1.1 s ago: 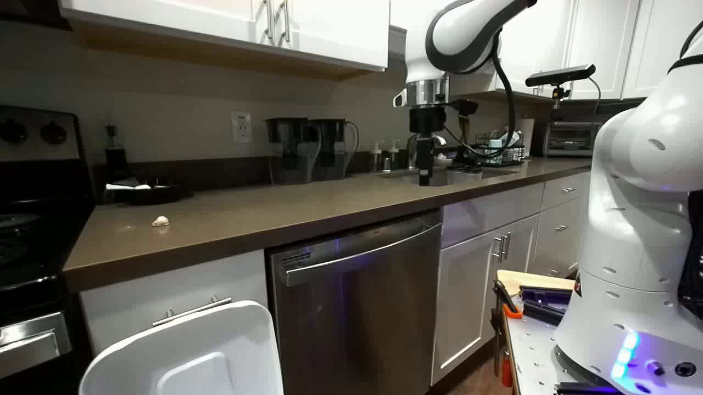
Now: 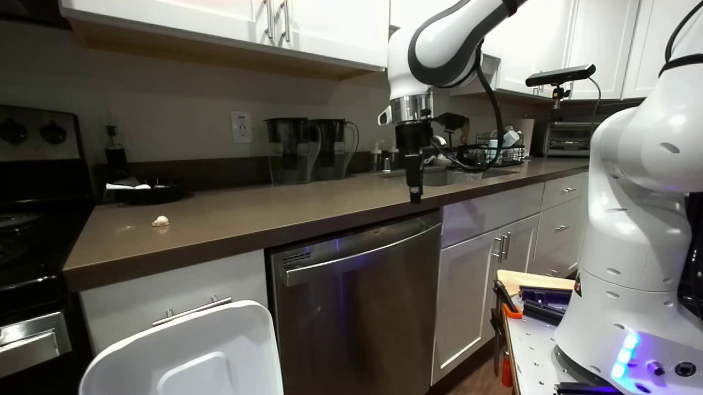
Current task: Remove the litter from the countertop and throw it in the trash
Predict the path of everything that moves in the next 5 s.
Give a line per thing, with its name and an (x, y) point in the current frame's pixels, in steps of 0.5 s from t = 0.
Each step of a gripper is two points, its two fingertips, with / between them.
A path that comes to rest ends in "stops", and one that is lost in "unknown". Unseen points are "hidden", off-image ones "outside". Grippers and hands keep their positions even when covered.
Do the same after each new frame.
gripper: (419, 196)/(416, 204) (364, 189)/(360, 198) (306, 215)/(299, 229) (252, 207)/(236, 219) (197, 185)/(175, 194) (169, 190)/(143, 201) (166, 191)/(140, 203) (178, 200)/(156, 213) (174, 212)/(155, 223) (163, 215)/(155, 219) (163, 213)/(152, 219)

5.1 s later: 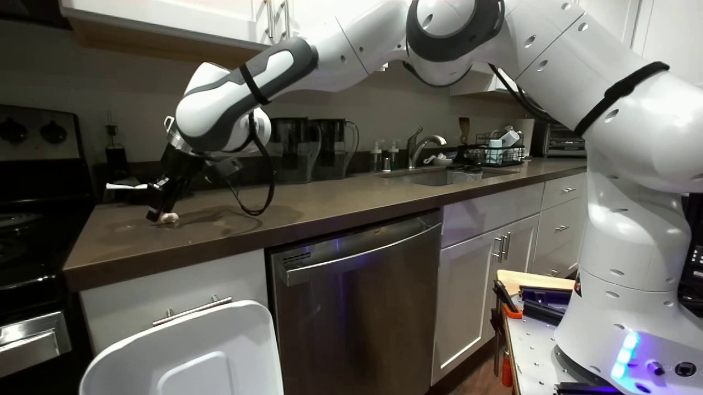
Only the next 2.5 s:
crumpled paper scrap: (168, 218) (170, 219) (168, 218) (171, 213) (153, 182) (144, 181)
gripper: (164, 213)/(152, 220) (177, 214)/(158, 225) (168, 218)/(159, 223) (167, 215)/(162, 218) (147, 184)/(140, 187) (137, 183)/(128, 186)

